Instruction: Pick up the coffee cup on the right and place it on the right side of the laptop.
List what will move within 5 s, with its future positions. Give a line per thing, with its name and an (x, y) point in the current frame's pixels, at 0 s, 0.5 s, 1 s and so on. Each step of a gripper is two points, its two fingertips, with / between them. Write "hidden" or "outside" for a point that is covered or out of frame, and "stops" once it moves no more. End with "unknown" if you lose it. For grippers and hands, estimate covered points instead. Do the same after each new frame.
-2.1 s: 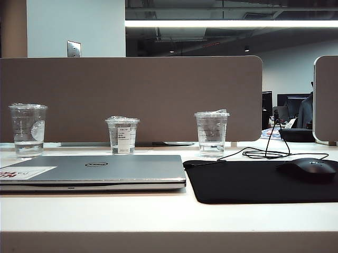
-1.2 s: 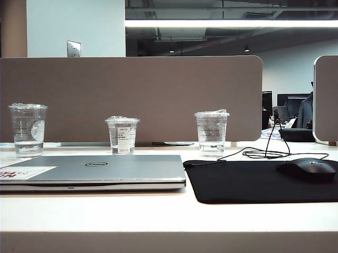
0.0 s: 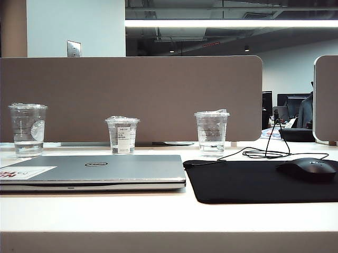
robot's left gripper: outside (29, 10)/(29, 10) (65, 21)/(65, 21) (71, 18)/(71, 18) (72, 16)/(72, 16) (74, 15)/(74, 15) (75, 16)/(75, 16) (75, 17)/(75, 17) (76, 18)/(76, 18) (76, 19)/(76, 19) (75, 21)/(75, 21)
robot's right gripper: outside outside outside (301, 58)/(301, 58) (257, 86)/(258, 86) (224, 112)/(251, 116) (210, 125)/(234, 128) (205, 130)/(228, 132) (202, 135)/(224, 137) (199, 134)/(221, 135) (198, 134)/(221, 135)

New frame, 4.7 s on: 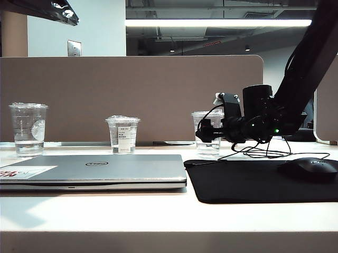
clear lidded plastic cup: (208, 133) (208, 133) (208, 131) (209, 106) (210, 83) (218, 82) (224, 95) (229, 111) (232, 126) (232, 138) (233, 141)
robot's right gripper: (197, 134)/(219, 135) (199, 134)/(221, 135) (204, 134)/(215, 134) (203, 103)/(214, 105) (205, 73)/(217, 75) (211, 84)/(224, 86) (222, 93)/(236, 96) (220, 112)/(234, 116) (227, 134)/(242, 137) (223, 140)/(238, 143) (217, 144)/(245, 148)

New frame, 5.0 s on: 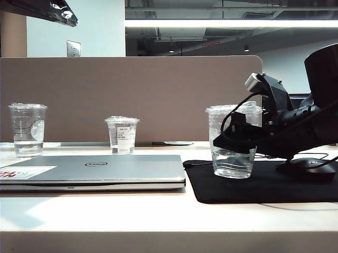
robot's right gripper: (217, 144)/(245, 148) (225, 139)/(256, 144) (263, 111)/(264, 111) (291, 69)/(291, 69) (333, 53)/(334, 53) outside outside outside outside outside outside

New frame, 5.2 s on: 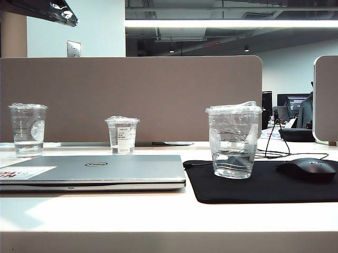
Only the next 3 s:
robot's left gripper: (75, 21)/(75, 21) (75, 21)/(75, 21) outside outside outside outside outside

